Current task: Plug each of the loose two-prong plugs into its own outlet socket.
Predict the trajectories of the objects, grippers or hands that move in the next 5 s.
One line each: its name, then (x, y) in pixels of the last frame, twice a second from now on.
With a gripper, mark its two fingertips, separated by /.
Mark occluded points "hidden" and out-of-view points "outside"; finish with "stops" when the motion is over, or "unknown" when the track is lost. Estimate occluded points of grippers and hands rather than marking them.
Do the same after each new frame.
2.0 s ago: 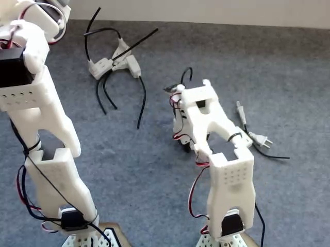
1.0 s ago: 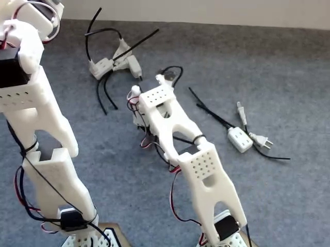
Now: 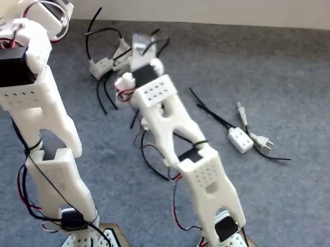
white two-prong plug with black cord: (242, 115) (242, 115) hidden hidden hidden hidden hidden (247, 85) hidden hidden (170, 69)
right gripper: (138, 104)/(156, 101) (197, 96)/(216, 94) (218, 108)/(236, 108) (235, 118)/(253, 119) (238, 117)/(252, 119) (240, 117)/(251, 118) (246, 109)/(255, 110) (239, 75)/(249, 76) (219, 46)/(229, 45) (180, 47)/(194, 41) (158, 70)/(174, 62)

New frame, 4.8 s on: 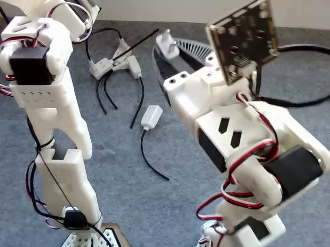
white two-prong plug with black cord: (169, 47) (171, 101) (178, 120) (179, 121) (179, 121) (181, 122) (184, 128) (189, 130) (196, 132) (192, 130) (184, 124)
left gripper: outside outside (140, 18)/(175, 11) (148, 48)/(181, 52) (156, 78)/(187, 92) (161, 103)/(191, 124) (154, 105)/(186, 123) (153, 106)/(184, 123) (148, 107)/(176, 119) (147, 106)/(175, 116) (146, 105)/(173, 112)
right gripper: (156, 47)/(172, 39) (162, 104)/(176, 96) (171, 123)/(182, 116) (171, 124)/(183, 116) (172, 124)/(184, 117) (173, 125)/(185, 118) (177, 132)/(188, 123) (181, 134)/(193, 125) (189, 133)/(200, 125) (185, 131)/(196, 124) (176, 124)/(188, 118)

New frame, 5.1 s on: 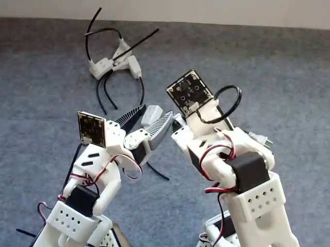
white two-prong plug with black cord: (183, 122) (182, 118) (180, 108) (192, 126) (178, 129) (184, 121) hidden hidden hidden (174, 210) (174, 212)
left gripper: (145, 104)/(173, 111) (144, 102)/(172, 109) (148, 106)/(171, 115) (143, 103)/(171, 109) (142, 104)/(168, 110) (147, 108)/(175, 116) (144, 107)/(171, 115) (139, 107)/(164, 114) (143, 105)/(166, 117) (138, 106)/(162, 115) (112, 107)/(140, 106)
right gripper: (174, 122)/(186, 116) (174, 118)/(186, 112) (173, 109)/(185, 102) (184, 127)/(196, 121) (171, 129)/(182, 122) (176, 122)/(187, 116) (176, 129)/(187, 123) (159, 140)/(170, 133) (162, 131)/(178, 121) (176, 124)/(197, 111) (191, 136)/(213, 125)

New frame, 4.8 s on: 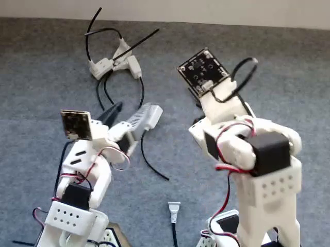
white two-prong plug with black cord: (174, 212) (174, 212) (174, 212) (174, 212) (174, 212) (174, 212) (174, 212) (174, 208) (174, 203) (174, 198) (174, 165)
white outlet socket with black cord: (152, 119) (152, 119) (152, 119) (152, 119) (152, 119) (152, 119) (152, 119) (151, 116) (149, 112) (148, 108) hidden
left gripper: (121, 102)/(150, 103) (99, 115)/(125, 110) (91, 121)/(115, 114) (92, 122)/(116, 115) (92, 122)/(116, 115) (92, 122)/(116, 115) (62, 127)/(86, 116) (46, 133)/(68, 118) (34, 138)/(55, 121) (22, 143)/(42, 124) (20, 144)/(39, 124)
right gripper: (195, 121)/(217, 112) (185, 157)/(207, 146) (187, 183)/(207, 171) (174, 188)/(196, 177) (176, 211)/(196, 198) (171, 211)/(189, 194) (170, 209)/(186, 193) (170, 205)/(184, 191) (170, 201)/(183, 189) (170, 197)/(181, 188) (169, 163)/(179, 157)

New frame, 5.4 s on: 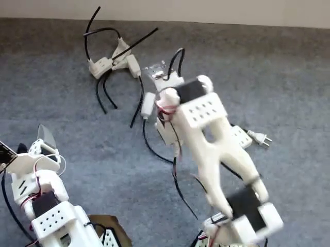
white two-prong plug with black cord: (176, 147) (201, 129) (196, 141) (193, 148) (193, 148) (193, 148) (193, 148) (193, 148) (193, 144) stops
right gripper: (171, 144)/(181, 140) (196, 126)/(206, 123) (184, 127)/(201, 123) (182, 140)/(201, 132) (180, 149)/(201, 143) (179, 155)/(201, 148) (181, 153)/(203, 147) (183, 153)/(204, 145) (187, 145)/(200, 141) (187, 142)/(197, 138) (187, 141)/(197, 138)

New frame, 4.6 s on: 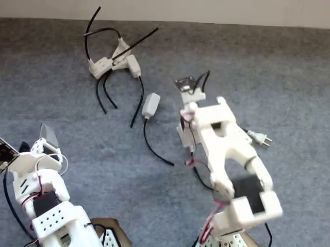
white two-prong plug with black cord: (191, 143) (191, 143) (191, 143) (193, 142) (195, 140) (195, 141) (194, 141) (194, 135) (179, 110) (151, 85) hidden
left gripper: (24, 142)/(43, 122) (24, 142)/(43, 122) (24, 142)/(43, 122) (24, 142)/(43, 122) (24, 142)/(43, 122) (24, 142)/(43, 122) (24, 142)/(43, 122) (24, 142)/(43, 122) (24, 142)/(43, 122) (26, 140)/(46, 123) (55, 121)/(78, 108)
right gripper: (187, 141)/(197, 138) (187, 141)/(197, 138) (187, 141)/(197, 138) (188, 140)/(198, 137) (190, 138)/(200, 136) (189, 139)/(200, 136) (189, 139)/(199, 136) (188, 133)/(199, 130) (173, 108)/(183, 104) (143, 84)/(154, 78) (125, 133)/(138, 122)

